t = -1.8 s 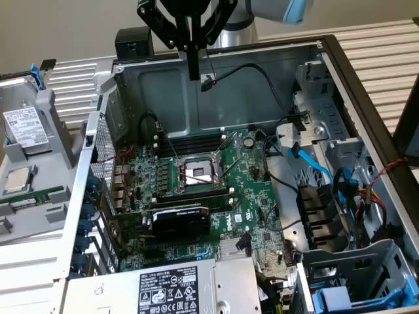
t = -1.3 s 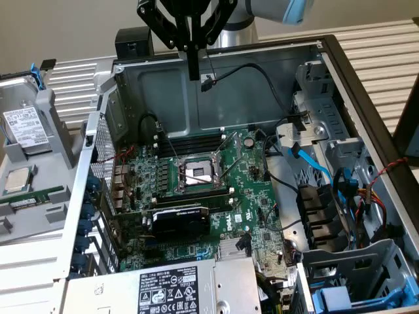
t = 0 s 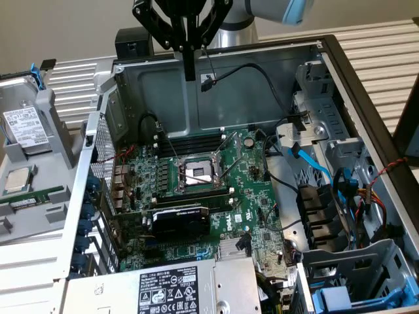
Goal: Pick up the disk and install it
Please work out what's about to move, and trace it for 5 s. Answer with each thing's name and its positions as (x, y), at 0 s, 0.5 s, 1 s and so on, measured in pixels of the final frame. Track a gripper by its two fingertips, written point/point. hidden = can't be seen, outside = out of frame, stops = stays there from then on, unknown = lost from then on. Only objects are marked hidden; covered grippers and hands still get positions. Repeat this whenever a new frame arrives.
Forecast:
black two-finger gripper: (188, 80)/(193, 80) (185, 73)/(190, 73) (179, 68)/(184, 68) (171, 67)/(176, 67) (156, 69)/(161, 68) (140, 70)/(145, 70) (125, 72)/(130, 72) (110, 74)/(115, 73) (100, 74)/(106, 73) (92, 75)/(97, 74) (82, 77)/(87, 76)

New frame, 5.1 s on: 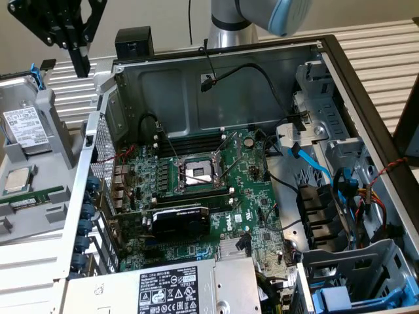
black two-finger gripper: (81, 77)/(85, 77) (66, 78)/(71, 77) (57, 74)/(62, 73) (48, 70)/(54, 69) (37, 68)/(42, 68) (27, 67)/(31, 66) (16, 66)/(21, 65) (6, 65)/(10, 64) (0, 64)/(4, 63) outside outside

